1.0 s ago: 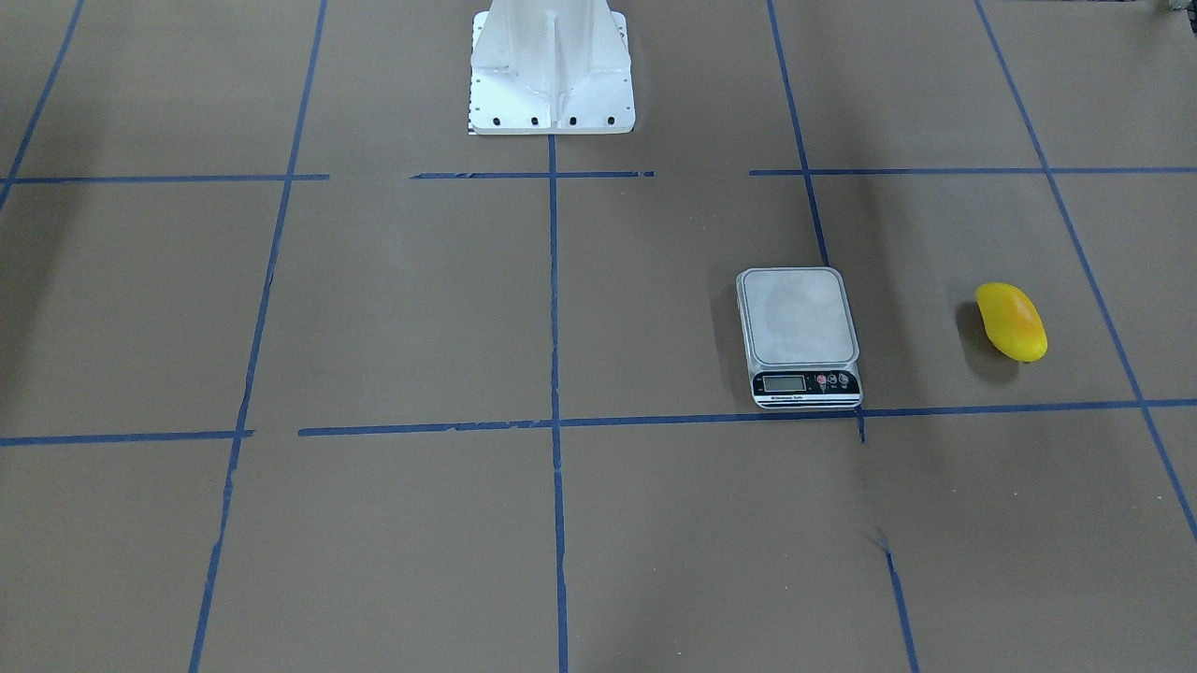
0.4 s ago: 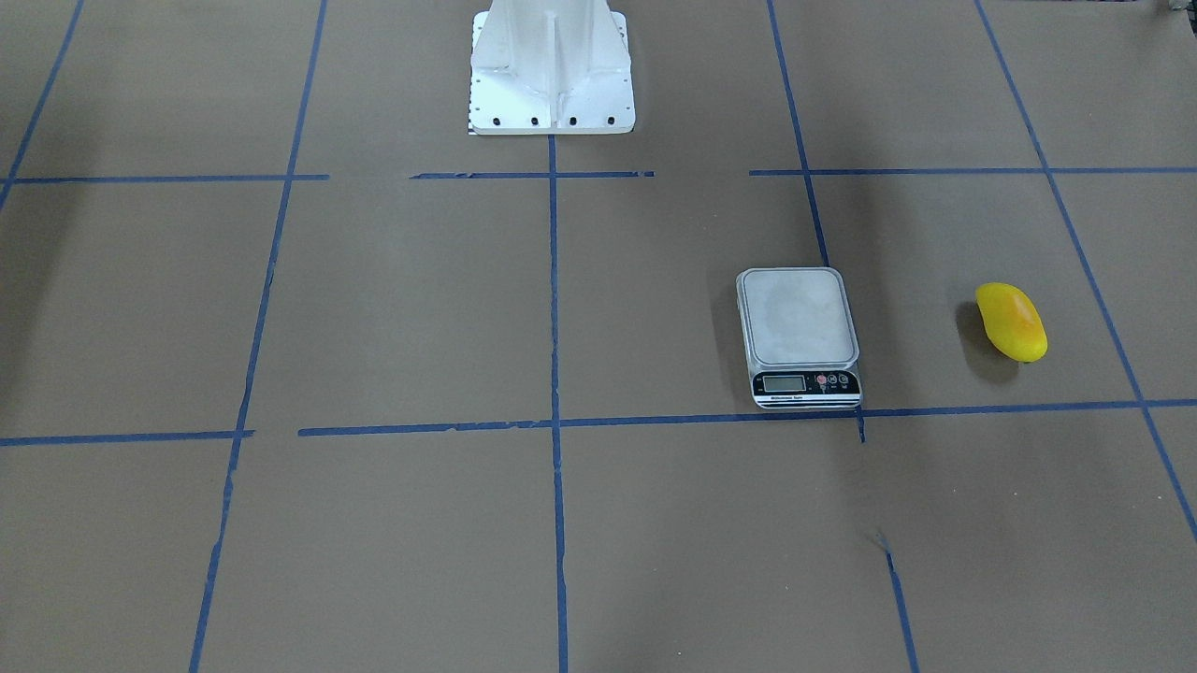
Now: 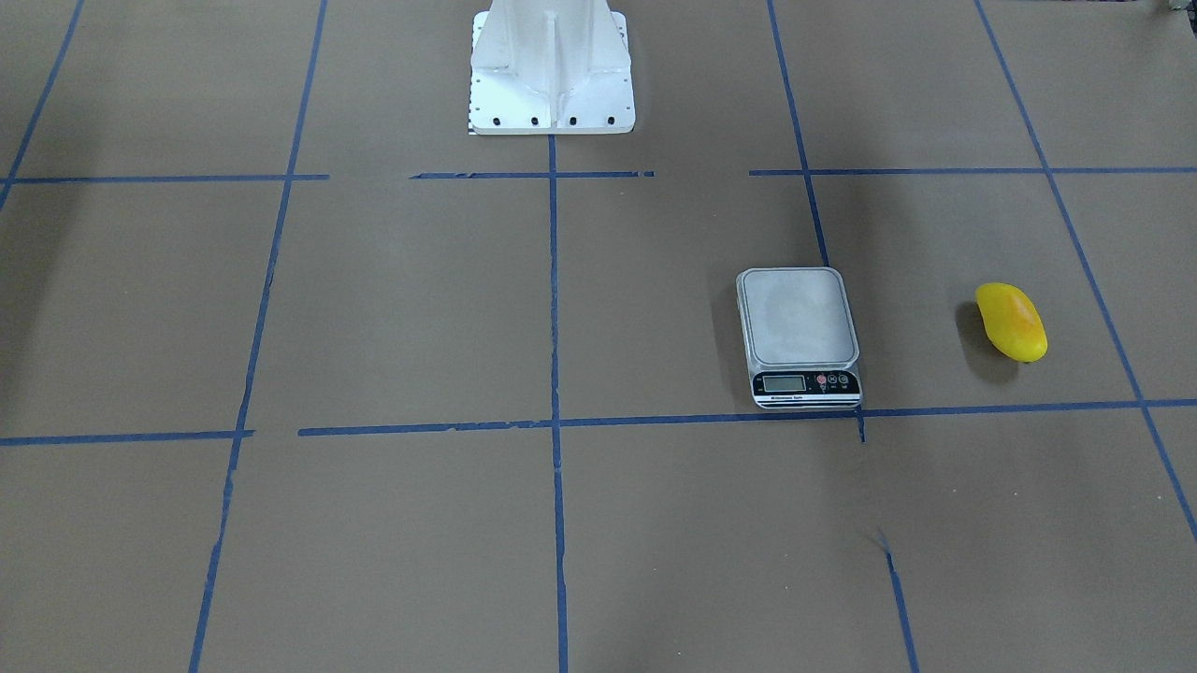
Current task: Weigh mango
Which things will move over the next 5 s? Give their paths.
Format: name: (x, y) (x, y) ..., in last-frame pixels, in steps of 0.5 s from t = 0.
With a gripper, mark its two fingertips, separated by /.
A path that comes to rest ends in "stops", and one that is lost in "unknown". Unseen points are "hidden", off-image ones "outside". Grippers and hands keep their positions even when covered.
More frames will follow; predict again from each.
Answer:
yellow mango: (1012, 322) (1012, 322) (1012, 322) (1012, 322) (1006, 308) (1000, 293) (954, 294) (866, 309) (828, 315) (820, 314) (818, 311)
black robot gripper: outside (1059, 297)/(1124, 292) (1024, 306)/(1085, 301) (989, 314)/(1047, 310) (979, 300)/(1037, 295) (970, 286)/(1029, 279) (923, 286)/(982, 279) (836, 302)/(894, 296) (800, 308)/(858, 303) (885, 300)/(941, 296) (1012, 289)/(1066, 285)

